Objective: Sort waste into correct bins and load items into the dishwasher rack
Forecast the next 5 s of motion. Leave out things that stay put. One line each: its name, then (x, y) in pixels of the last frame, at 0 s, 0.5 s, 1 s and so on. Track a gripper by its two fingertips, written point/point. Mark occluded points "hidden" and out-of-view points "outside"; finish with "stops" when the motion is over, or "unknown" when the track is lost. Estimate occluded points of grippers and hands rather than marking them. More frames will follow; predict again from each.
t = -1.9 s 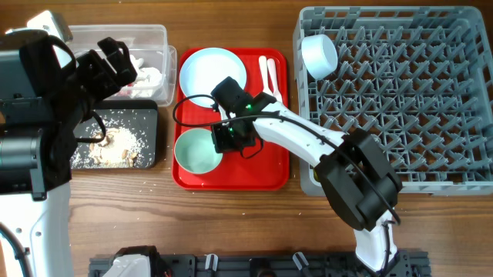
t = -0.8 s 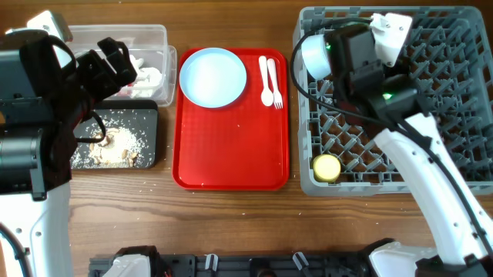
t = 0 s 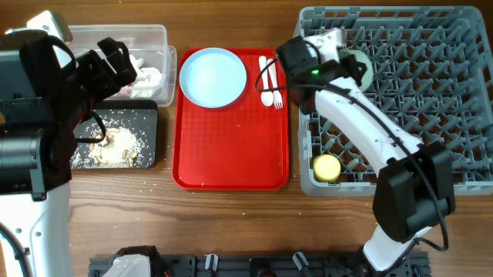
green bowl: (354, 71) (350, 78) (344, 84) (332, 99) (323, 110) stops
light blue plate: (213, 78) (213, 78) (213, 78) (213, 78) (213, 78) (213, 78) (213, 78) (209, 89) (205, 104) (205, 106) (204, 110)
robot's right gripper: (363, 67)/(363, 67) (362, 72)/(362, 72) (352, 78)/(352, 78) (320, 93)/(332, 84) (300, 90)/(324, 73) (233, 83)/(262, 63) (223, 92)/(247, 91) (228, 99)/(243, 100) (239, 105)/(239, 105) (239, 108)/(239, 108) (237, 111)/(238, 111)

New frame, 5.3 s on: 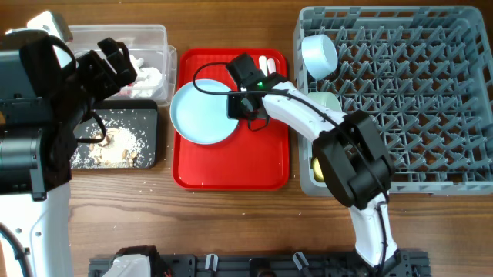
light blue plate: (204, 112) (285, 56) (381, 12) hidden (368, 33) (366, 37) stops
robot's right gripper: (239, 112)/(239, 112) (321, 31)/(321, 31) (461, 15)/(462, 16) (407, 16)/(407, 16) (370, 37)/(396, 30) (347, 43)/(392, 35) (276, 46)/(313, 35) (235, 71)/(270, 59) (239, 67)/(267, 62) (247, 79)/(267, 78) (250, 81)/(268, 82)

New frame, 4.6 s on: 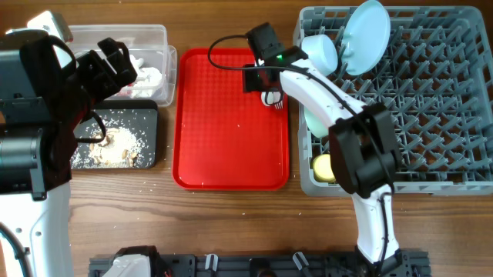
white plastic spoon: (265, 82) (265, 79) (264, 79) (264, 87) (265, 97) (331, 92) (377, 118) (359, 136) (353, 139) hidden hidden
robot's right gripper: (248, 82)/(266, 82) (250, 80)/(268, 82) (249, 76)/(266, 77) (258, 82)/(259, 82) (264, 96)/(266, 96) (366, 79)/(369, 80) (379, 123)/(382, 123) (360, 124)/(381, 123) (298, 58)/(323, 52) (239, 81)/(276, 69) (231, 65)/(262, 55)

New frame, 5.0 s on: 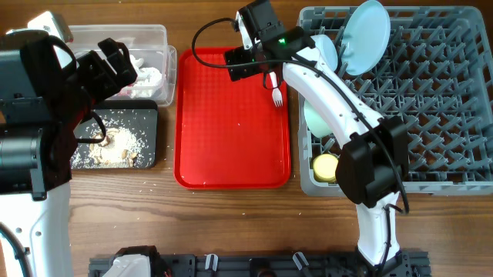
white plastic fork: (274, 82) (274, 82) (274, 82) (265, 83) (266, 97) (340, 71) (374, 110) (361, 139) stops
robot's right gripper: (231, 65)/(262, 55) (255, 74)/(279, 70) (257, 79)/(276, 78) (264, 87)/(266, 87) (264, 99)/(265, 99) (346, 76)/(348, 76) (375, 116)/(376, 116) (360, 122)/(378, 123) (335, 74)/(378, 74) (340, 75)/(385, 78) (341, 41)/(387, 37)

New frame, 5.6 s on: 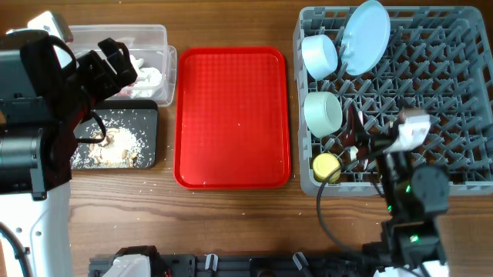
robot's left gripper: (80, 71)/(125, 49) (80, 71)/(125, 49) (80, 71)/(125, 49) (80, 71)/(125, 49) (80, 72)/(125, 49) (90, 87)/(132, 70) (113, 131)/(151, 124) (112, 139)/(150, 135) (125, 150)/(161, 144) stops
robot's right gripper: (352, 105)/(398, 100) (344, 141)/(385, 137) (342, 143)/(382, 138) stops

